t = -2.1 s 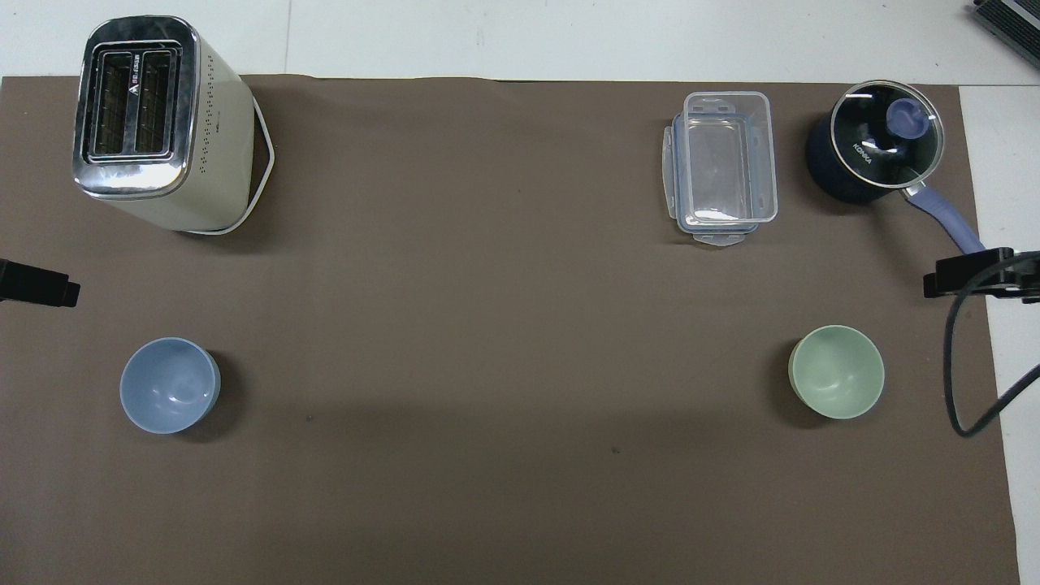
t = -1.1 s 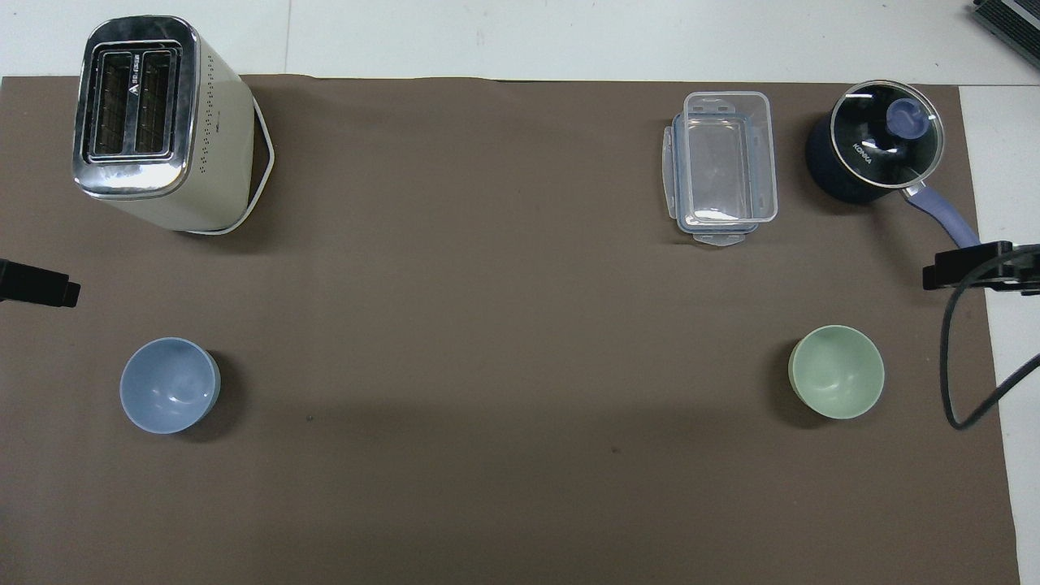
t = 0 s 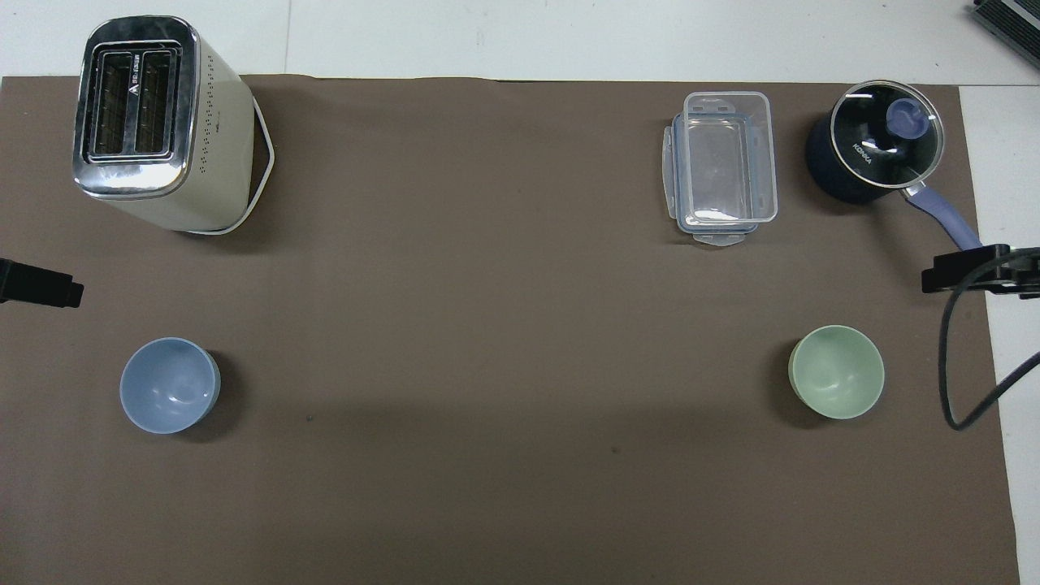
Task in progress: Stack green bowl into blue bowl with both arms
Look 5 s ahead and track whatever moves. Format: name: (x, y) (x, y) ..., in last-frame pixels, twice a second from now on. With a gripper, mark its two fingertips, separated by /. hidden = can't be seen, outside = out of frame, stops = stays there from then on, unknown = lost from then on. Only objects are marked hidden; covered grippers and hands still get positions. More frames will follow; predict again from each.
robot's left gripper: (68, 293)/outside (65, 292)/outside (63, 293)/outside (63, 293)/outside (63, 293)/outside (63, 293)/outside (62, 301)/outside (75, 326)/(6, 316) (111, 361)/(52, 355) (136, 368)/(99, 366) (132, 372)/(129, 372)
robot's right gripper: (1020, 288)/(929, 282) (1020, 296)/(929, 289) (954, 300)/(878, 298) (923, 317)/(857, 318) (901, 341)/(842, 344) (898, 355)/(841, 358) (896, 355)/(839, 358) (895, 352)/(838, 356) (895, 352)/(838, 356) (892, 351)/(835, 355) (902, 359)/(847, 361)

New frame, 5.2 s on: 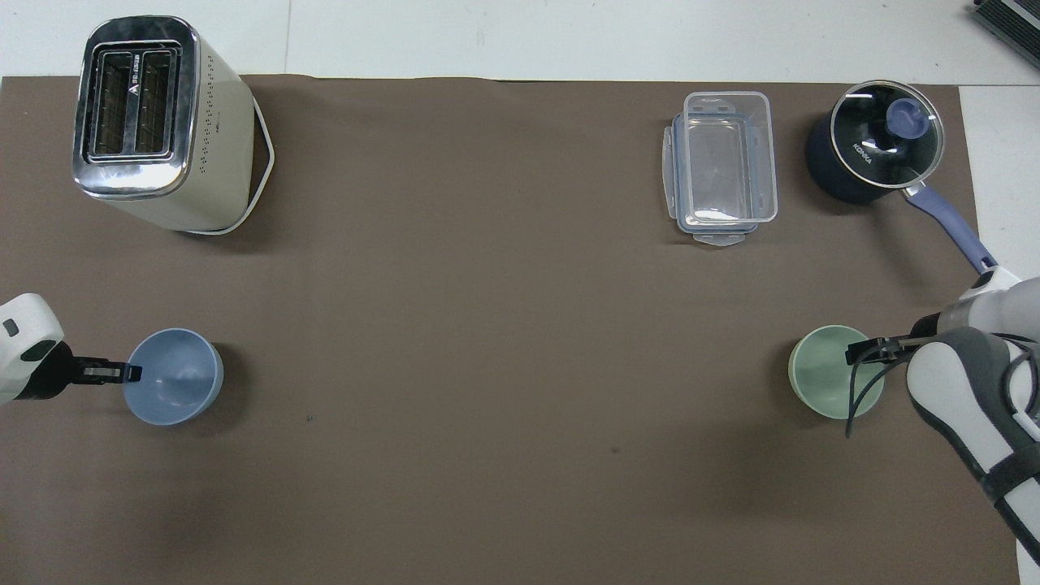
blue bowl: (174, 377) (222, 359) (327, 349) (432, 356) (475, 363) (478, 366) (478, 366) (478, 366) (478, 366) hidden (478, 366)
green bowl: (837, 372) (836, 372) (835, 362) (846, 334) (865, 308) (822, 293) (691, 288) (583, 302) (499, 328) (475, 354) (472, 359)
robot's left gripper: (131, 372)/(129, 372) (163, 347)/(161, 347) (290, 339)/(288, 339) (399, 350)/(396, 349) (447, 364)/(432, 364) (450, 338)/(400, 337) (323, 303)/(257, 296) (215, 275)/(134, 262) (181, 273)/(95, 259) (181, 273)/(95, 259) (177, 280)/(91, 266)
robot's right gripper: (904, 359)/(848, 362) (890, 365)/(850, 366) (868, 363)/(865, 363) (887, 327)/(884, 328) (908, 303)/(905, 304) (878, 287)/(875, 288) (733, 284)/(730, 284) (622, 305)/(618, 305) (544, 335)/(540, 334) (517, 362)/(513, 362) (517, 368)/(514, 368)

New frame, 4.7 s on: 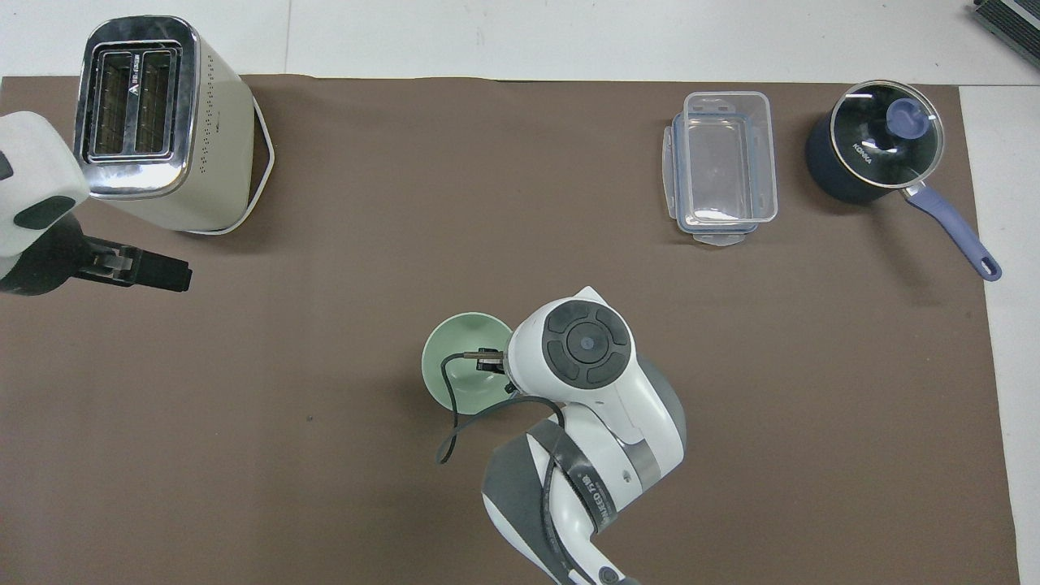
robot's left gripper: (179, 277)/(94, 263) (177, 283)/(91, 270) (174, 300)/(89, 286) (152, 303)/(65, 291) stops
robot's right gripper: (517, 370)/(514, 370) (516, 366)/(513, 365) (520, 367)/(517, 366) (519, 367)/(516, 367) (525, 369)/(512, 367) (549, 340)/(503, 332) (658, 294)/(591, 280) (793, 279)/(718, 265) (913, 284)/(831, 268) (1013, 295)/(916, 276) (1026, 314)/(928, 298)

